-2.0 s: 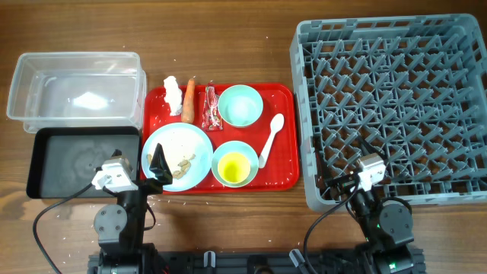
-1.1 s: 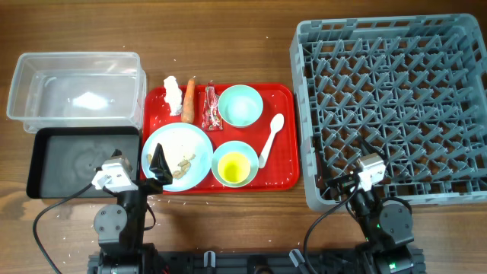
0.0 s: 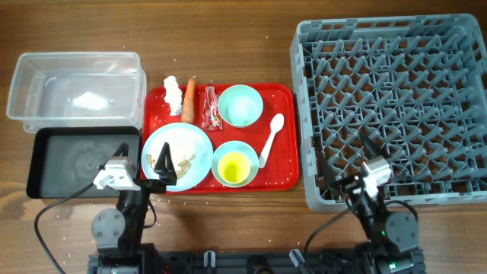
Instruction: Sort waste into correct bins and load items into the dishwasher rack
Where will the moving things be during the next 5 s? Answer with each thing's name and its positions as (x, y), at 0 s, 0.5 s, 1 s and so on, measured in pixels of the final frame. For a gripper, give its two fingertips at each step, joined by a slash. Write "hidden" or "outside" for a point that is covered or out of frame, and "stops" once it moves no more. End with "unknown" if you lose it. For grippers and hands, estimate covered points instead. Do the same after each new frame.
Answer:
yellow cup: (234, 167) (234, 167) (234, 167) (234, 167) (234, 160) (242, 94) (244, 88) (257, 97) (300, 119) (331, 137) (326, 135)
robot's left gripper: (126, 144)/(165, 144) (113, 120)/(154, 115) (165, 123)/(195, 114) (215, 167)/(232, 167) (221, 163)/(221, 164) (229, 97)/(229, 97) (234, 96)/(234, 96) (231, 101)/(238, 87) (206, 89)/(220, 73) (206, 90)/(220, 73) (154, 100)/(181, 78)
robot's right gripper: (319, 149)/(359, 133) (318, 140)/(359, 124) (304, 100)/(344, 91) (332, 94)/(371, 104) (332, 95)/(370, 106) (294, 89)/(313, 78) (252, 104)/(259, 80) (251, 108)/(252, 89) (344, 113)/(369, 115) (323, 133)/(357, 139) (265, 105)/(290, 102)

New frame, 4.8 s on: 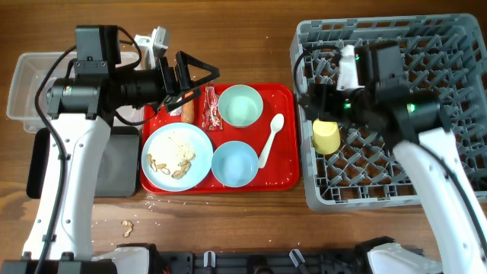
green bowl: (240, 106) (242, 106) (257, 93) (334, 66) (410, 58) (400, 59) hidden (360, 83) stops
blue bowl: (235, 164) (235, 164) (235, 164) (235, 164) (235, 164) (235, 164) (236, 162) (238, 159) hidden (476, 61) (466, 72)
robot's left gripper: (200, 90)/(217, 74) (88, 120)/(125, 92) (82, 121)/(120, 91) stops
robot's right gripper: (297, 99)/(328, 99) (259, 104)/(277, 104) (267, 111)/(267, 111) (390, 57)/(390, 57) (419, 68)/(419, 68) (386, 81)/(396, 79) (302, 90)/(324, 87) (251, 157)/(258, 154) (331, 79)/(332, 79) outside (471, 76)/(471, 76)

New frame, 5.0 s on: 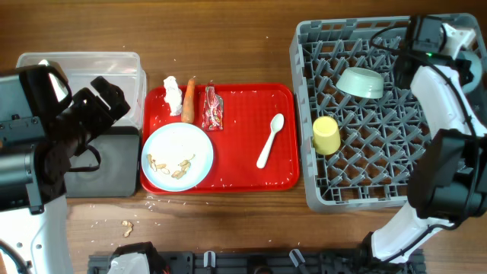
blue bowl: (466, 72) (421, 67) (418, 67) stops
white spoon: (271, 139) (271, 139) (271, 139) (274, 136) (288, 120) (303, 104) (311, 94) stops
robot's left gripper: (82, 121)/(120, 92) (82, 121)/(120, 92) (82, 121)/(120, 91) (82, 121)/(120, 92) (82, 121)/(120, 92) (82, 121)/(119, 92) (82, 121)/(119, 92) (82, 121)/(119, 92) (82, 121)/(119, 92) (82, 121)/(119, 92) (108, 92)/(139, 65)
robot's right gripper: (471, 76)/(471, 76) (420, 60)/(441, 60) (268, 110)/(289, 106) (265, 143)/(278, 147) (273, 113)/(276, 113) (312, 69)/(326, 67) (313, 85)/(357, 70) (360, 128)/(415, 111) (336, 145)/(378, 134) stops

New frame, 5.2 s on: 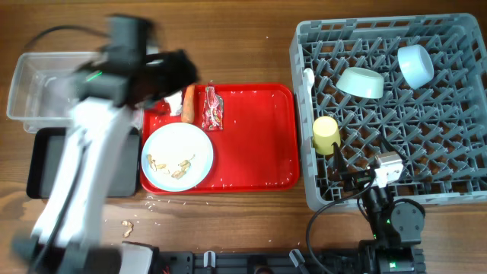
red wrapper: (212, 108) (212, 108) (157, 98) (103, 88) (110, 100) stops
crumpled white napkin: (173, 96) (173, 96) (173, 96) (173, 96) (173, 96) (173, 96) (166, 94) (135, 89) (103, 84) (103, 84) hidden
carrot: (189, 102) (189, 102) (189, 102) (189, 102) (189, 102) (189, 102) (189, 102) (189, 102) (189, 102) (173, 107) (104, 143)
robot's left gripper: (168, 88)/(200, 71) (202, 108)/(222, 104) (181, 86)/(181, 86) (87, 80)/(87, 80) (100, 84)/(116, 62) (163, 92)/(183, 86) (155, 65)/(155, 65) (104, 83)/(130, 61) (180, 105)/(206, 101) (180, 97)/(183, 96) (99, 161)/(101, 157)

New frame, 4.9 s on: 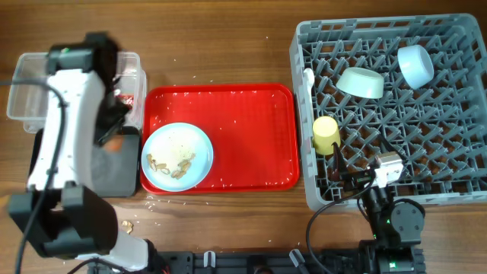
carrot: (105, 133) (100, 181) stops
light blue plate: (177, 157) (177, 157) (177, 157) (179, 141) (168, 118) (129, 129) (106, 137) (87, 138) (82, 139) (145, 115) (275, 52)
peanut and rice scraps: (171, 164) (171, 164) hidden hidden (160, 131) (124, 146) (106, 157) (104, 160) stops
robot's left gripper: (105, 142)/(108, 139) (100, 188)/(114, 152) (203, 158)/(219, 158) (212, 150)/(212, 151) (204, 102)/(204, 102) (145, 99)/(145, 99) (120, 113)/(120, 113) (102, 119)/(102, 119) (87, 126)/(87, 126) (120, 119)/(120, 119) (279, 47)/(279, 47)

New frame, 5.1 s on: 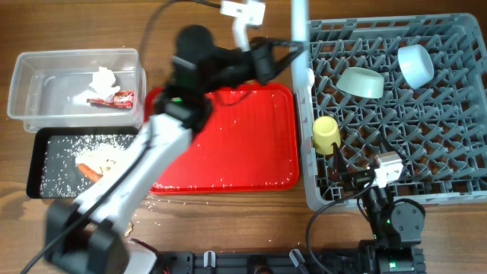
light blue plate: (301, 40) (314, 66) (320, 72) (323, 71) (326, 70) stops
robot's left gripper: (306, 45)/(306, 45) (321, 56)/(321, 56) (306, 73)/(325, 59) (247, 83)/(266, 63) (160, 135)/(201, 133) (113, 139)/(165, 147) (120, 143)/(167, 149) (141, 146)/(181, 153) stops

